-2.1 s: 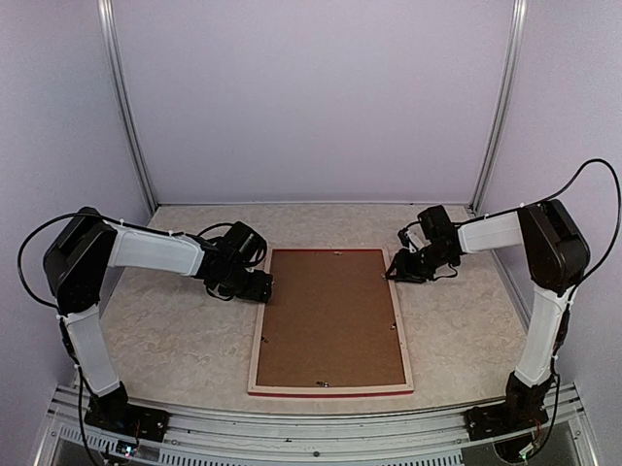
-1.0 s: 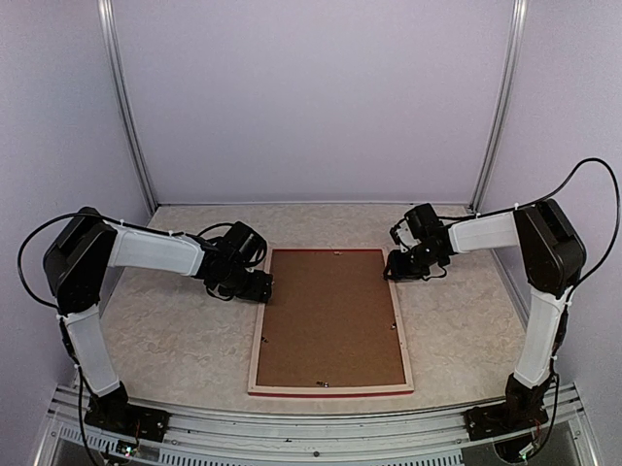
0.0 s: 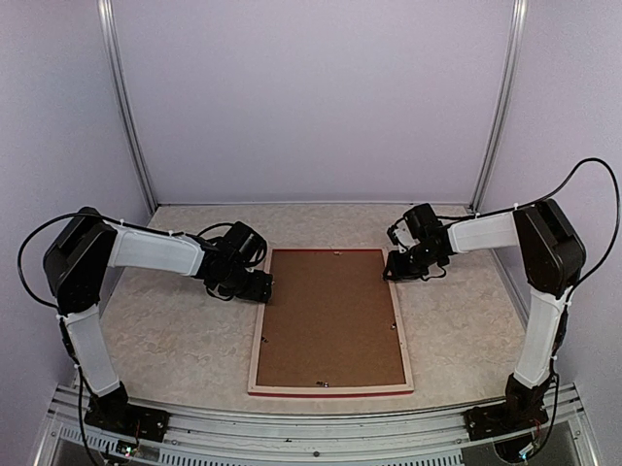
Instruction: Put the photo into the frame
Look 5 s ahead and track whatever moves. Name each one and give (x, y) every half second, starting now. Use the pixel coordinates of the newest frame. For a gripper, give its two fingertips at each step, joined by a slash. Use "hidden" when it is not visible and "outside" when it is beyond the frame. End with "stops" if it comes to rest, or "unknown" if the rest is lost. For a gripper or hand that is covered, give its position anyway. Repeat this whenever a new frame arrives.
robot's left gripper: (242, 290)/(270, 294) (241, 289)/(269, 294) (241, 290)/(269, 294) (242, 290)/(269, 295) (242, 290)/(269, 295) (242, 290)/(269, 295) (241, 290)/(269, 295) (241, 290)/(269, 295) (241, 290)/(268, 295) (235, 285)/(268, 290) (233, 268)/(269, 271)
robot's right gripper: (386, 276)/(394, 276) (384, 276)/(397, 276) (383, 276)/(396, 277) (382, 274)/(396, 275) (379, 277)/(394, 277) (380, 277)/(392, 278) (382, 277)/(391, 277) (383, 275)/(391, 275) (383, 277)/(395, 276) (390, 281)/(409, 280) (388, 301)/(403, 300)

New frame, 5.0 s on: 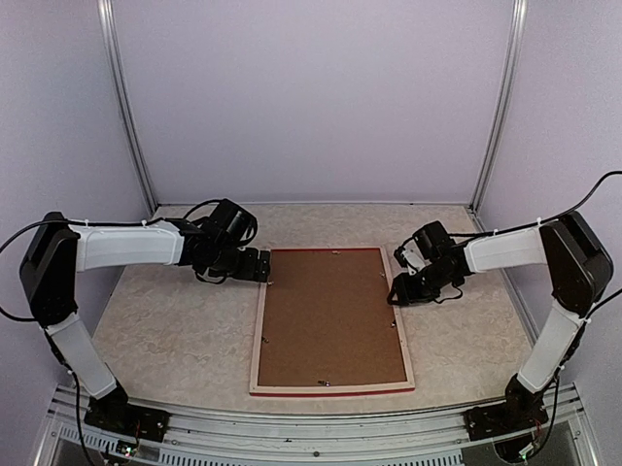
red wooden picture frame with brown backing: (328, 308) (331, 306) (327, 305) (326, 304) (331, 305) (354, 313) (360, 315) (360, 315) (356, 314) (351, 314) (350, 314)
robot's left gripper: (232, 268)/(269, 271) (227, 268)/(263, 272) (238, 264)/(272, 270) (240, 268)/(265, 274) (244, 279)/(253, 279) (258, 326)/(271, 326) (253, 336)/(286, 337) (255, 313)/(289, 316) (250, 311)/(282, 313) (256, 301)/(283, 303) (260, 302)/(278, 304)
robot's right gripper: (388, 301)/(402, 300) (392, 289)/(396, 288) (365, 272)/(368, 269) (359, 267)/(371, 257) (398, 268)/(428, 263) (420, 318)/(452, 324) (432, 311)/(460, 313) (433, 312)/(457, 311) (432, 315)/(449, 315) (424, 314)/(441, 314) (423, 314)/(439, 314)

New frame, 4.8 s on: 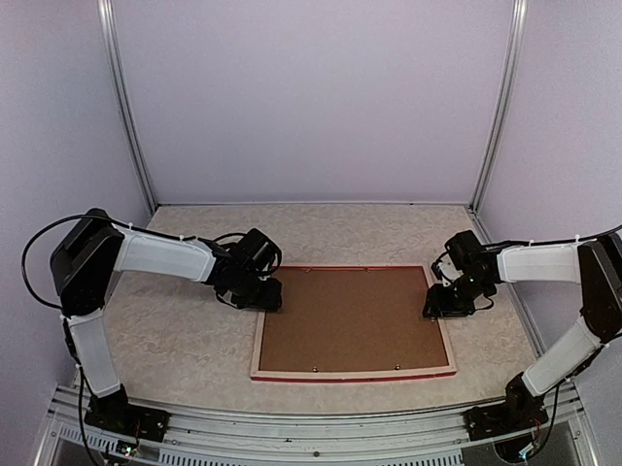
robot's left gripper: (260, 302)/(280, 304) (259, 303)/(272, 304) (258, 305)/(267, 306) (253, 306)/(268, 306) (252, 307)/(265, 306) (252, 307)/(263, 305) (254, 306)/(263, 306) (247, 304)/(259, 304) (244, 307)/(265, 307) (251, 307)/(262, 307) (252, 305)/(259, 305)

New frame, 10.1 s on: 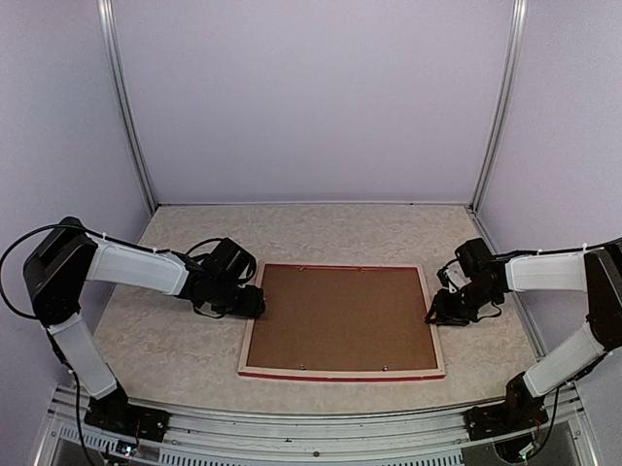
robot's left gripper: (241, 306)/(264, 308) (241, 306)/(264, 309) (241, 307)/(263, 309) (241, 307)/(263, 309) (241, 307)/(264, 310) (241, 307)/(264, 310) (243, 307)/(263, 309) (244, 307)/(263, 309) (243, 307)/(263, 309) (239, 306)/(267, 309) (239, 290)/(274, 294)

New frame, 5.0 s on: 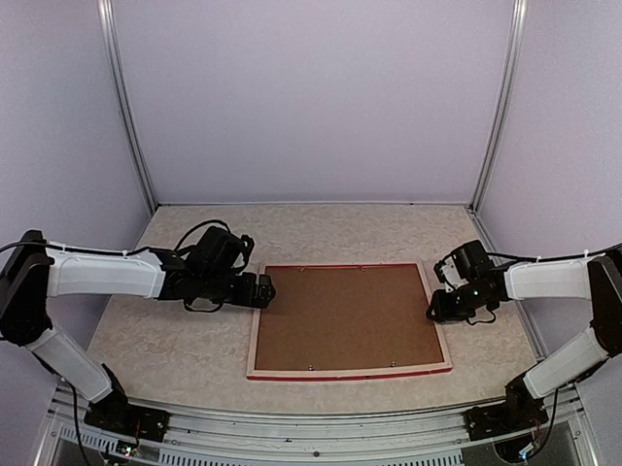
red wooden picture frame with brown backing: (345, 312) (335, 307) (332, 305) (328, 304) (317, 303) (311, 297) (310, 293) (309, 289) (307, 286) (301, 283) (297, 282)
robot's left gripper: (239, 290)/(274, 294) (306, 306)/(336, 333) (343, 352)/(358, 379) (350, 365)/(352, 370) (346, 357)/(349, 362) (347, 336)/(350, 340) (341, 342)/(346, 349) (333, 314)/(362, 350) (329, 307)/(348, 330) (325, 306)/(332, 317) (323, 285)/(328, 295)
robot's right gripper: (428, 314)/(437, 314) (408, 299)/(421, 298) (404, 273)/(426, 271) (419, 296)/(443, 295) (411, 300)/(437, 305) (407, 299)/(421, 310) (410, 289)/(413, 293) (412, 287)/(415, 292) (412, 279)/(415, 285) (412, 262)/(420, 274) (439, 227)/(456, 245)

